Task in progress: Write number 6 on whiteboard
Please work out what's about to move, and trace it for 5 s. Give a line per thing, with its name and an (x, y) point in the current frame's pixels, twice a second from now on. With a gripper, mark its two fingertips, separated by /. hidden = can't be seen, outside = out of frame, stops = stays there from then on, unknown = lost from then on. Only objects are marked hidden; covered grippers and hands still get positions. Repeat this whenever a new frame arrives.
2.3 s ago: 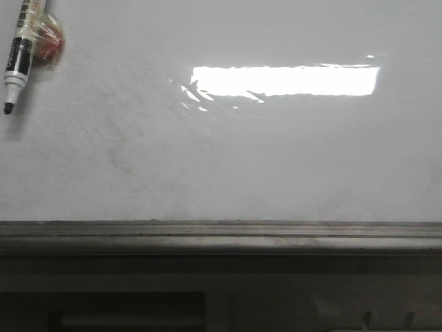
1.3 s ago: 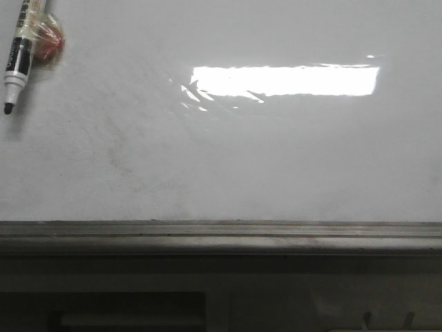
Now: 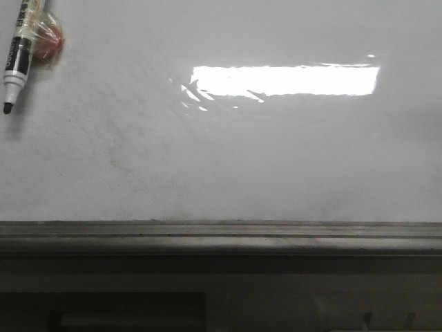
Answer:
whiteboard marker with taped red magnet: (30, 38) (30, 38) (30, 38) (31, 37) (55, 44) (83, 52) (112, 60) (158, 50) (213, 40) hidden hidden
left gripper: outside outside (43, 61)/(7, 69) (33, 69)/(7, 70) (49, 81)/(25, 78) (71, 95)/(47, 87) (93, 109)/(69, 97) outside outside outside outside
right gripper: outside outside outside outside outside outside (155, 35)/(119, 0) (202, 25)/(180, 6) (258, 15)/(239, 0) outside outside

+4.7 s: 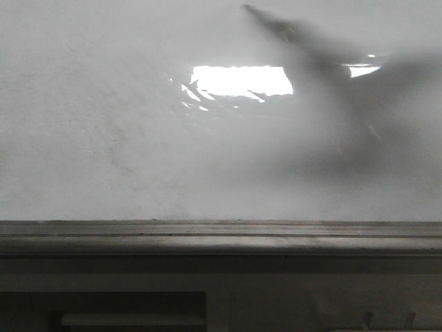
whiteboard marker with taped red magnet: hidden hidden (249, 20) (211, 61) (173, 11) (164, 18) (162, 14) (160, 10) (64, 16) (57, 33) (78, 37)
left gripper: outside outside outside outside (48, 3)/(39, 11) (155, 33)/(131, 43) (155, 48)/(128, 50) (155, 64)/(126, 57) (77, 40)/(48, 44) (72, 68)/(42, 75) (101, 66)/(62, 77)
right gripper: outside outside (261, 2)/(244, 0) (253, 32)/(233, 19) outside outside outside outside outside outside outside

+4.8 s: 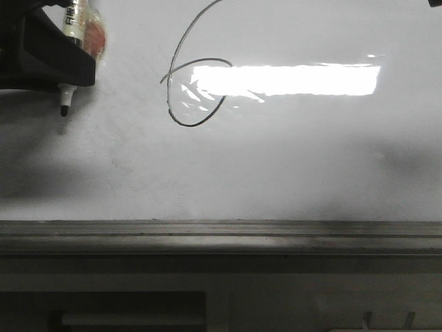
left gripper: (93, 72)/(62, 77) (113, 57)/(61, 77) outside outside outside outside outside outside outside outside outside

